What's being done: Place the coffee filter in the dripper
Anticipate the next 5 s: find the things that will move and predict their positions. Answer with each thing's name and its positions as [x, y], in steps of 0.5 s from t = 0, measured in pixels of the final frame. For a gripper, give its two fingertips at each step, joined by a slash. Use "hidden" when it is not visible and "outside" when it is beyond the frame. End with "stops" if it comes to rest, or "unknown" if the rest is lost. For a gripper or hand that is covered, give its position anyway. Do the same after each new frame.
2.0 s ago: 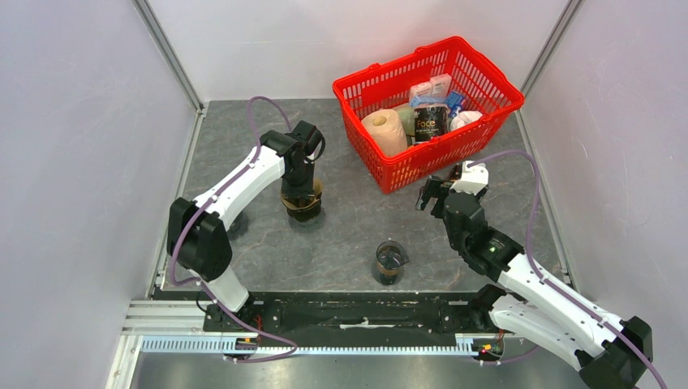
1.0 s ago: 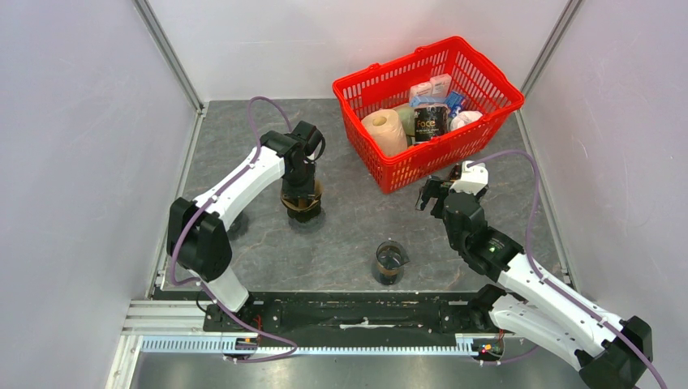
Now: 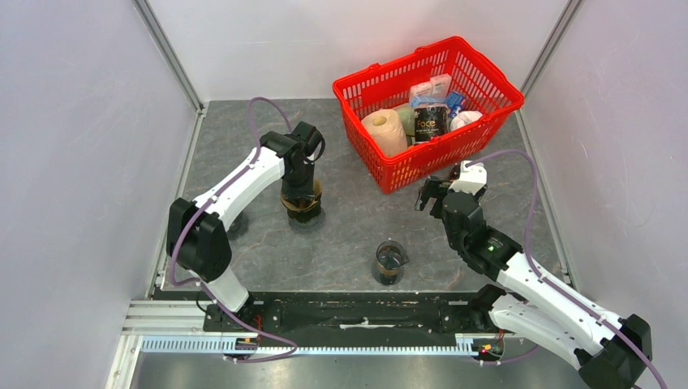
robot's left gripper: [300, 205]/[307, 205] [298, 202]/[305, 202] [299, 201]/[304, 201] [300, 201]/[305, 202] [298, 199]/[305, 199] [298, 202]/[304, 202] [298, 199]/[305, 200] [297, 198]/[305, 198] [294, 195]/[307, 195] [291, 187]/[306, 187] [288, 178]/[311, 176]

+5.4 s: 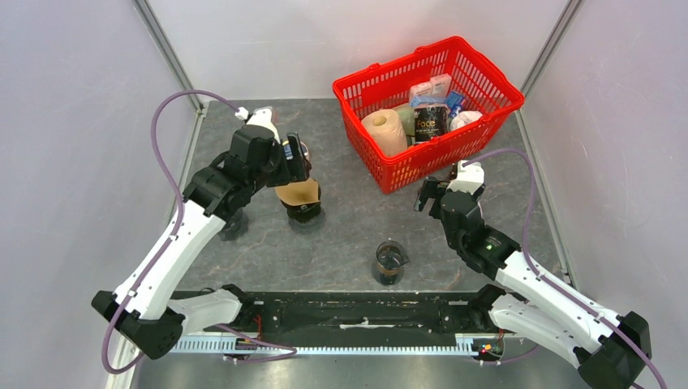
robot's left gripper: [280, 170]/[309, 165] [298, 176]/[326, 172] [301, 178]/[329, 174] [293, 182]/[321, 179] [296, 188]/[308, 186] [299, 186]/[311, 184] [297, 189]/[308, 188] [299, 191]/[309, 190] [301, 197]/[308, 196] stops

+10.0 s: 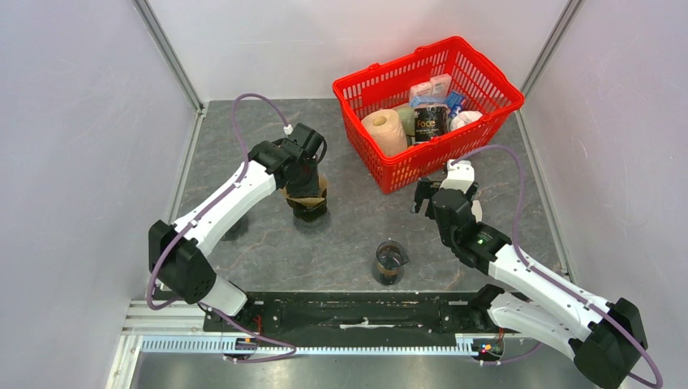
translucent grey dripper: [228, 218] [228, 218] [228, 218] [228, 218] [228, 218] [228, 218] [228, 218] [224, 215] [228, 179] [338, 150] [371, 190]
robot's left gripper: [307, 196]/[316, 195] [296, 181]/[317, 179] [287, 154]/[317, 149] [262, 149]/[289, 138] [246, 165]/[271, 150] [226, 194]/[245, 180] [229, 207]/[242, 198] [232, 204]/[233, 204] [229, 162]/[229, 162] [339, 139]/[339, 139] [378, 206]/[378, 206]
robot's right gripper: [418, 191]/[450, 193] [418, 191]/[450, 193] [423, 187]/[455, 191] [433, 187]/[466, 194] [439, 191]/[470, 203] [436, 193]/[467, 204] [436, 192]/[467, 201] [437, 192]/[468, 201] [442, 189]/[474, 198] [450, 184]/[483, 193] [457, 183]/[491, 193]

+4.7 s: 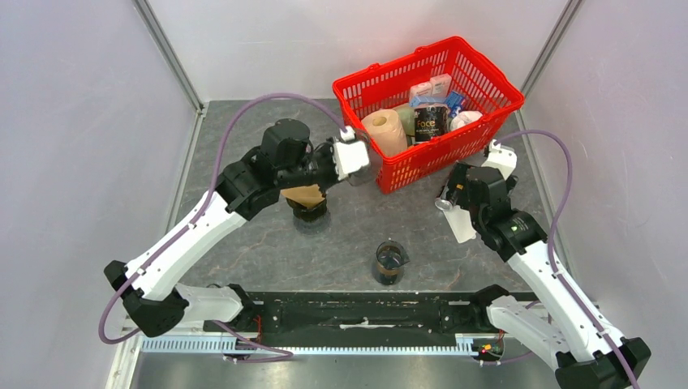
translucent grey dripper: [362, 168] [375, 202] [387, 229] [392, 235] [396, 238] stops
robot's left gripper: [357, 167]/[357, 167] [383, 226]/[383, 226] [380, 252]/[380, 252] [388, 259]/[388, 259] [390, 258]/[390, 258] [391, 258]/[390, 259] [392, 257]/[390, 264] [392, 257]/[389, 265] [393, 261]/[392, 263] [394, 261]/[394, 262] [397, 258]/[397, 259]
robot's right gripper: [452, 183]/[485, 192] [464, 184]/[498, 194] [469, 183]/[503, 195] stops

